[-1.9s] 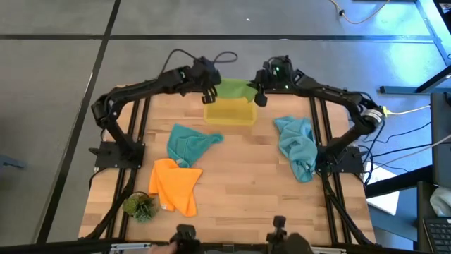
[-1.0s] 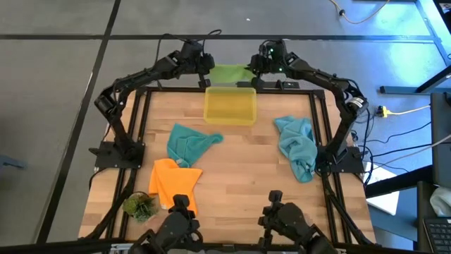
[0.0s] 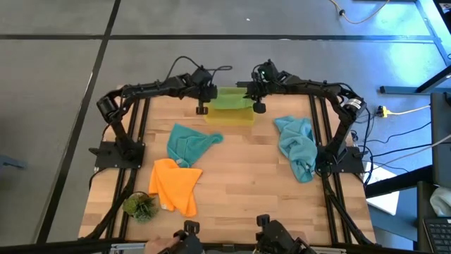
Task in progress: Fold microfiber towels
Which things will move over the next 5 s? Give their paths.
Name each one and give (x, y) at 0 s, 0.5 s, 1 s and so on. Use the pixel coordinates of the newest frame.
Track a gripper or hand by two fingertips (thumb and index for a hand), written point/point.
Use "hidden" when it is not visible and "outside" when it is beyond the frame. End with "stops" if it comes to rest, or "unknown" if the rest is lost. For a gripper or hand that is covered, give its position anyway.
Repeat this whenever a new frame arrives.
green towel: (230, 99) (231, 82) (231, 78) (230, 88) (230, 92) (230, 98) (228, 104) (225, 107) (225, 110) (227, 113) (227, 114)
yellow plastic bin: (230, 106) (230, 106) (230, 106) (230, 106) (230, 107) (230, 109) (226, 113) (225, 116) stops
hand on the left: (178, 239)/(183, 238) (176, 225)/(181, 223) (173, 221)/(179, 219) (173, 232)/(180, 231) (178, 241)/(184, 243) (178, 250)/(185, 252) (176, 250)/(183, 252) (173, 247)/(180, 250) (173, 247)/(180, 250) outside outside
hand on the right: (279, 238)/(288, 232) (283, 225)/(291, 219) (284, 221)/(293, 215) (280, 230)/(289, 223) (274, 239)/(281, 233) (269, 250)/(275, 245) outside (261, 253)/(267, 250) (261, 253)/(268, 250) outside outside
robot's left gripper: (211, 97)/(211, 97) (215, 81)/(215, 81) (212, 64)/(212, 64) (211, 91)/(211, 91) (211, 97)/(211, 97) (212, 111)/(212, 111) (208, 112)/(208, 112) (202, 110)/(202, 110) (202, 112)/(202, 112) (203, 112)/(202, 116) (227, 117)/(227, 122)
robot's right gripper: (245, 97)/(245, 96) (243, 83)/(243, 83) (247, 67)/(247, 66) (246, 89)/(246, 89) (243, 94)/(243, 93) (243, 105)/(243, 105) (242, 116)/(241, 115) (241, 124)/(240, 120) (244, 126)/(242, 119) (247, 122)/(246, 115) (250, 118)/(249, 111)

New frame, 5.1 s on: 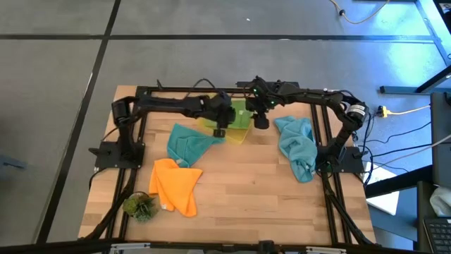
robot's left gripper: (232, 119)/(232, 123) (235, 122)/(235, 127) (241, 118)/(241, 123) (239, 115)/(239, 119) (239, 102)/(240, 107) (237, 106)/(238, 110) (236, 116)/(236, 120) (247, 106)/(248, 110) (248, 114)/(248, 118) (246, 113)/(246, 117) (245, 123)/(245, 125)
robot's right gripper: (251, 118)/(251, 111) (250, 126)/(250, 123) (256, 120)/(257, 117) (256, 115)/(257, 113) (255, 113)/(256, 111) (255, 113)/(256, 111) (257, 111)/(259, 108) (258, 112)/(259, 110) (257, 114)/(257, 111) (256, 114)/(257, 111) (251, 115)/(251, 113)

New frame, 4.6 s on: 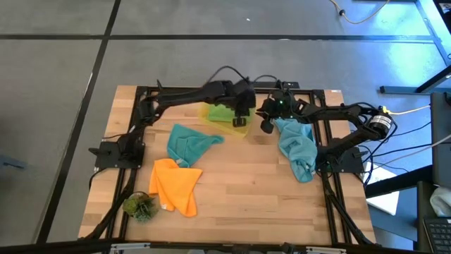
hand on the right: outside outside outside (262, 253)/(269, 249) (259, 253)/(266, 248) (252, 253)/(259, 249) outside outside outside outside outside
robot's left gripper: (247, 109)/(247, 112) (247, 124)/(246, 126) (234, 128)/(234, 128) (231, 134)/(231, 134) (230, 134)/(230, 134) (227, 132)/(227, 132) (231, 128)/(231, 128) (230, 126)/(230, 126) (230, 129)/(230, 130) (223, 122)/(223, 123) (207, 102)/(207, 102)
robot's right gripper: (256, 113)/(257, 111) (250, 116)/(250, 115) (245, 121)/(245, 120) (247, 112)/(247, 112) (249, 118)/(249, 118) (242, 118)/(242, 117) (246, 126)/(246, 126) (245, 130)/(245, 129) (250, 123)/(250, 118) (245, 114)/(245, 109) (246, 131)/(246, 126)

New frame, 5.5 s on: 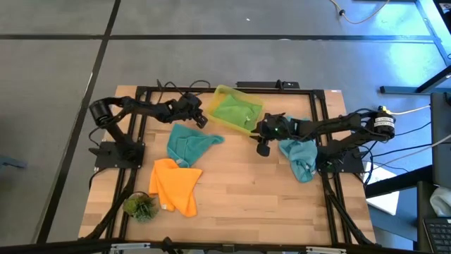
robot's left gripper: (203, 111)/(203, 111) (208, 116)/(208, 116) (208, 123)/(209, 123) (216, 156)/(216, 157) (202, 172)/(202, 173) (205, 182)/(205, 188) (202, 182)/(202, 191) (200, 177)/(201, 186) (201, 174)/(202, 183) (203, 164)/(205, 174) (198, 166)/(200, 176)
robot's right gripper: (250, 137)/(251, 133) (254, 132)/(256, 128) (255, 137)/(257, 133) (247, 146)/(247, 141) (247, 159)/(246, 153) (247, 164)/(246, 158) (248, 166)/(246, 160) (247, 164)/(245, 158) (249, 171)/(247, 165) stops

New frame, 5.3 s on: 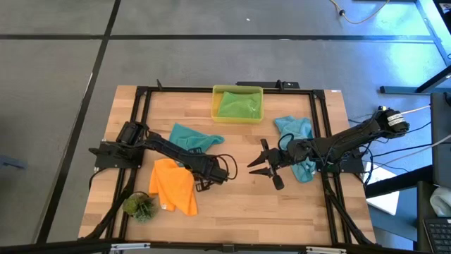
orange towel: (175, 186) (190, 188) (210, 193) (215, 192) (217, 191) (220, 190) (222, 185) (222, 176) (223, 166) (242, 130) (251, 117)
teal towel: (190, 144) (194, 146) (198, 150) stops
robot's left gripper: (198, 167)/(199, 172) (222, 172)/(222, 172) (227, 180)/(227, 180) (236, 162)/(236, 162) (238, 167)/(238, 167) (239, 166)/(239, 166) (239, 160)/(239, 160) (233, 158)/(233, 158) (225, 128)/(225, 128) (220, 88)/(220, 88) (227, 94)/(227, 94)
robot's right gripper: (249, 173)/(248, 168) (258, 172)/(256, 166) (254, 187)/(252, 181) (246, 190)/(241, 178) (243, 183)/(238, 171) (245, 193)/(237, 182) (248, 198)/(246, 195) (250, 198)/(248, 196) (251, 167)/(251, 167) (272, 120)/(272, 120) (289, 104)/(289, 104)

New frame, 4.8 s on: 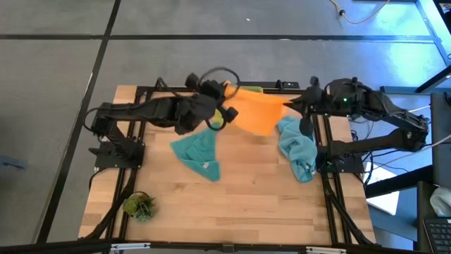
orange towel: (254, 109) (248, 129) (242, 150) (245, 164) (250, 174) (250, 170) (248, 168) stops
robot's left gripper: (226, 83)/(226, 83) (224, 121)/(224, 121) (216, 162)/(216, 162) (220, 187)/(220, 187) (223, 175)/(223, 175) (227, 149)/(227, 149) (223, 143)/(223, 143) (218, 141)/(219, 142) (216, 139)/(218, 143) (224, 153)/(225, 157) (217, 157)/(218, 161)
robot's right gripper: (283, 104)/(283, 104) (282, 121)/(282, 121) (273, 164)/(273, 164) (281, 198)/(281, 198) (280, 198)/(280, 198) (280, 168)/(280, 168) (274, 162)/(274, 162) (276, 161)/(276, 161) (275, 161)/(277, 156) (272, 161)/(275, 153) (272, 157)/(275, 149)

